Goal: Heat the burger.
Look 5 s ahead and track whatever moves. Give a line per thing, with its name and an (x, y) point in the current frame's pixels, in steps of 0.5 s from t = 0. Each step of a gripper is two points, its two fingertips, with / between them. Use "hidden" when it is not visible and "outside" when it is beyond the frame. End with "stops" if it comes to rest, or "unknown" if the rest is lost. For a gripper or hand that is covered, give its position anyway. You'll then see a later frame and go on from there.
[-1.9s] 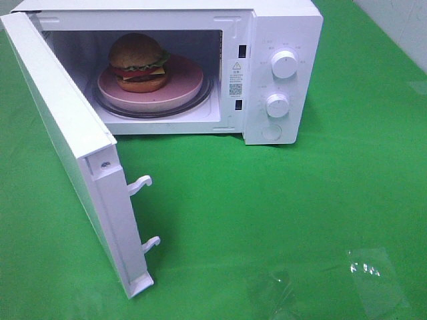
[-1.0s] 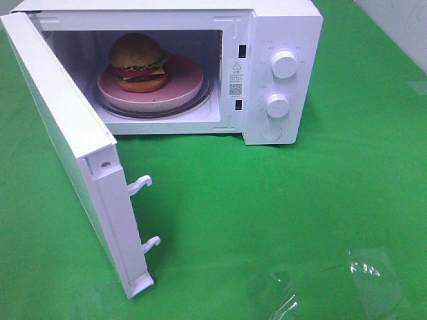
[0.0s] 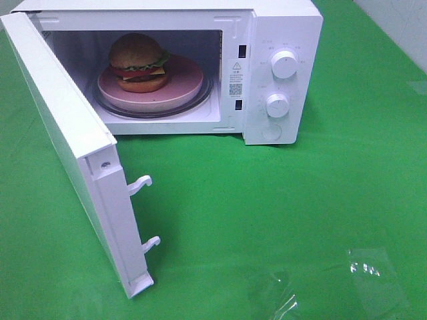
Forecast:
white microwave door: (77, 151) (77, 151) (77, 151) (77, 151) (77, 151) (77, 151) (77, 151) (77, 151) (77, 151) (81, 149) (119, 119)
left gripper: outside outside outside outside outside outside outside outside (9, 153)/(9, 117) (39, 147)/(37, 114) (86, 129)/(82, 101)

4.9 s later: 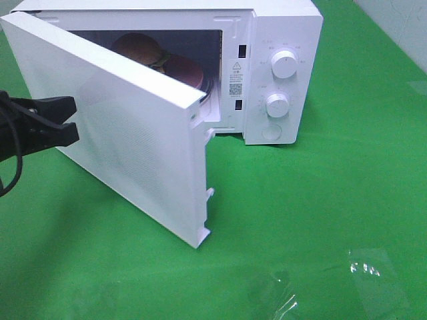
white microwave door: (116, 124) (129, 99) (136, 84) stops
left gripper: (77, 134)/(74, 105) (125, 109)/(115, 85) (171, 92)/(155, 72) (203, 93)/(184, 74) (212, 96)/(191, 76) (200, 136)/(159, 119) (160, 213)/(87, 192) (63, 165)/(3, 148) outside outside outside

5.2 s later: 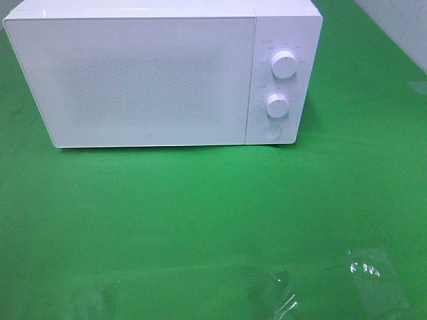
right gripper: outside outside outside outside outside outside outside (394, 47)/(425, 47) (364, 72)/(405, 76) (323, 103)/(368, 106) (286, 115)/(329, 116)

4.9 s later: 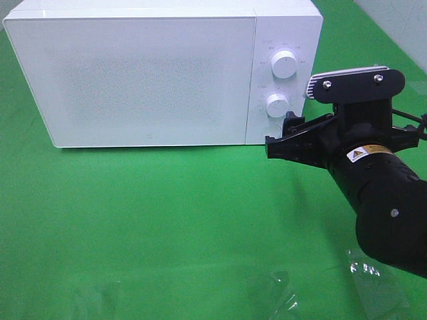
right gripper: (289, 115)/(332, 117) (273, 113)/(314, 115) (263, 123)/(304, 123) (264, 111)/(301, 112) (261, 107)/(298, 108) (256, 105)/(296, 106) (254, 103)/(293, 104) (264, 102)/(289, 106) (269, 98)/(286, 113) (277, 94)/(277, 117) (278, 94)/(276, 117)

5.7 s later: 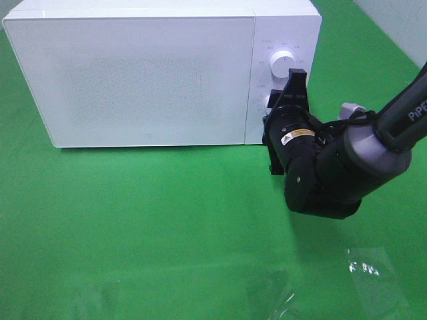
right gripper: (280, 94)/(274, 117) (274, 89)/(268, 117) (240, 73)/(244, 122) (214, 90)/(237, 138) (242, 134)/(268, 163) (269, 178)/(300, 189) outside outside outside outside outside

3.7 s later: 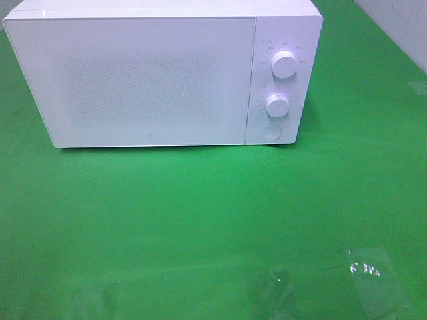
right gripper: outside outside outside outside outside outside outside (391, 90)/(413, 111) (373, 96)/(392, 121) (382, 110)/(395, 141) (372, 113)/(403, 131)

